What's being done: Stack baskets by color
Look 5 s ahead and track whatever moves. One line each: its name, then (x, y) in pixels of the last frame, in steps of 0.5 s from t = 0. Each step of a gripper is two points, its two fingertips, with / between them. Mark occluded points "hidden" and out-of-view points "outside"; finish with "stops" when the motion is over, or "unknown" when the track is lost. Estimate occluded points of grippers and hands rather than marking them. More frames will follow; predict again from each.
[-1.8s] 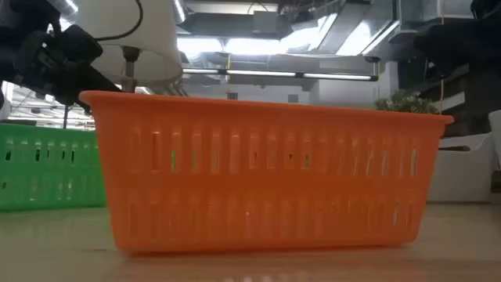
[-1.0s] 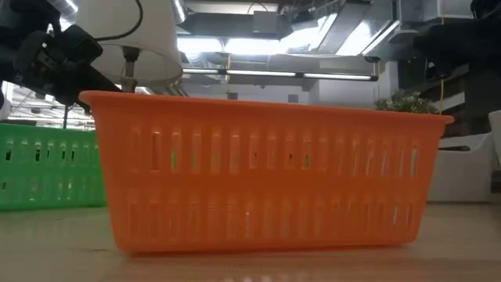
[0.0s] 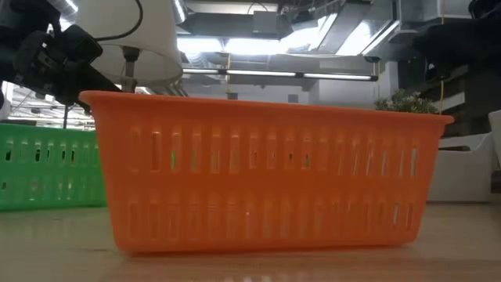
robot's left gripper: (128, 98)/(128, 98) (131, 99)/(131, 99) (123, 93)/(123, 93) (122, 94)/(122, 94) (122, 94)/(122, 94) (114, 91)/(114, 91) (115, 93)/(115, 93) (116, 93)/(116, 93) (117, 89)/(117, 89) (118, 89)/(118, 89) (127, 93)/(127, 93)
robot's right gripper: (429, 30)/(414, 41) (442, 36)/(424, 51) (442, 28)/(424, 42) (454, 1)/(430, 17) (428, 2)/(408, 19) outside/(398, 16) outside (329, 2)/(322, 16) (316, 63)/(316, 72) (336, 102)/(334, 104) (347, 110)/(345, 113)

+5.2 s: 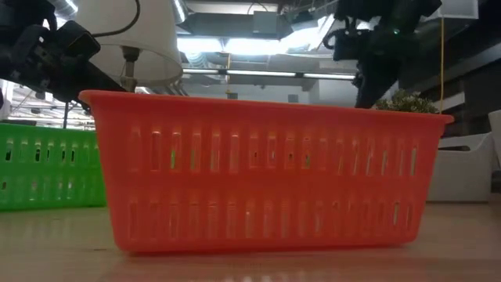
small green basket: (149, 164) (149, 164) (149, 164) (149, 164) (149, 164) (149, 164) (149, 164) (149, 164) (139, 152) (144, 152) (156, 136)
robot's left gripper: (127, 93)/(127, 93) (127, 93)/(127, 93) (127, 93)/(127, 93) (127, 93)/(127, 93) (127, 94)/(127, 94) (132, 74)/(132, 74) (120, 113)/(120, 113) (123, 131)/(121, 128) (116, 157)/(115, 156) (136, 135)/(135, 133) (124, 146)/(122, 145)
robot's right gripper: (361, 115)/(358, 119) (395, 124)/(394, 130) (347, 183)/(347, 184) (234, 146)/(238, 147) (248, 130)/(252, 133) (337, 60)/(338, 60) (360, 30)/(365, 27) (392, 59)/(400, 59) (392, 76)/(399, 77) stops

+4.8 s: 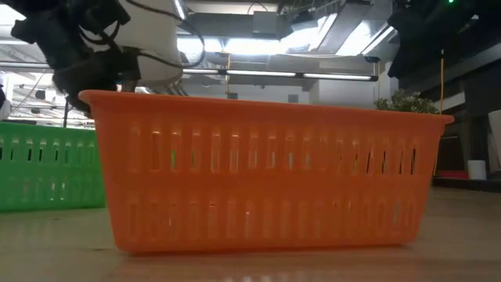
small green basket: (149, 155) (167, 108) (185, 61) (247, 5) (352, 90) (395, 152) (364, 168) stops
robot's left gripper: (127, 141)/(125, 140) (118, 157)/(115, 157) (118, 132)/(118, 132) (248, 19)/(248, 19) (355, 96)/(355, 96) (337, 156)/(337, 156) (330, 149)/(331, 148) (339, 130)/(343, 126) (237, 69)/(235, 62) (165, 34)/(162, 29) (137, 47)/(134, 41)
robot's right gripper: (389, 76)/(396, 77) (389, 76)/(396, 78) (389, 76)/(396, 78) (387, 74)/(395, 76) (386, 19)/(396, 20) (383, 9)/(392, 11) (380, 13)/(389, 15) (379, 15)/(387, 18) (379, 23)/(386, 27) (381, 36)/(387, 41) (359, 45)/(364, 49)

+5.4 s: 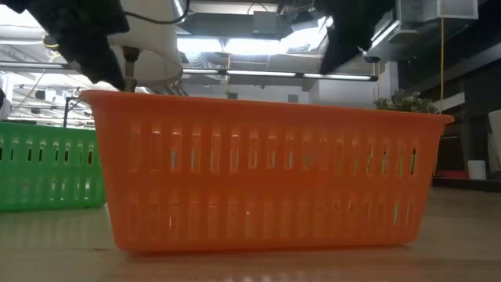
small green basket: (364, 168) (364, 168) (364, 168) (364, 168) hidden hidden hidden (316, 88) (315, 95) hidden hidden
robot's left gripper: (127, 86)/(124, 81) (174, 69)/(172, 63) (153, 89)/(151, 84) (149, 92)/(146, 87) (151, 93)/(148, 88) (151, 93)/(149, 88) (154, 95)/(153, 91) (155, 95)/(153, 91) (158, 91)/(155, 89) stops
robot's right gripper: (320, 74)/(324, 76) (330, 95)/(334, 97) (292, 123)/(296, 125) (308, 140)/(312, 141) (338, 147)/(339, 146) (348, 172)/(347, 169) (340, 133)/(340, 133) (311, 74)/(311, 74) (317, 115)/(317, 115) (319, 137)/(319, 137) (322, 143)/(322, 143)

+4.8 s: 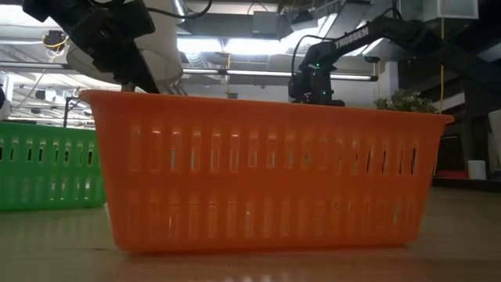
robot's right gripper: (323, 142)/(323, 142) (322, 143)/(322, 143) (326, 155)/(326, 155) (330, 156)/(330, 156) (323, 144)/(323, 144) (324, 150)/(324, 150) (322, 149)/(322, 149) (332, 159)/(331, 159) (333, 157)/(333, 157) (332, 157)/(332, 157) (330, 157)/(329, 158)

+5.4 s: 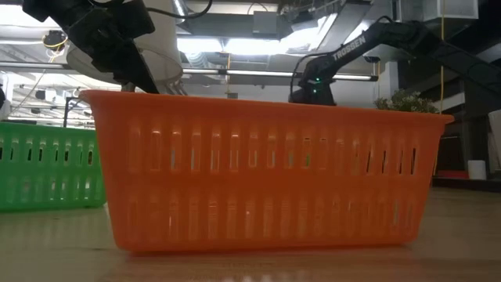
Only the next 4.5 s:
white basket with handles: (498, 141) (498, 141) (498, 141) (498, 141) (498, 141) (498, 141) (498, 141) (485, 152) (458, 167) (442, 169)
robot's right gripper: (339, 156)/(338, 155) (332, 134)/(332, 134) (348, 147)/(350, 152) (344, 166)/(344, 165) (341, 129)/(343, 137) (398, 41)/(400, 62) outside outside (396, 180)/(408, 178) (328, 166)/(339, 170)

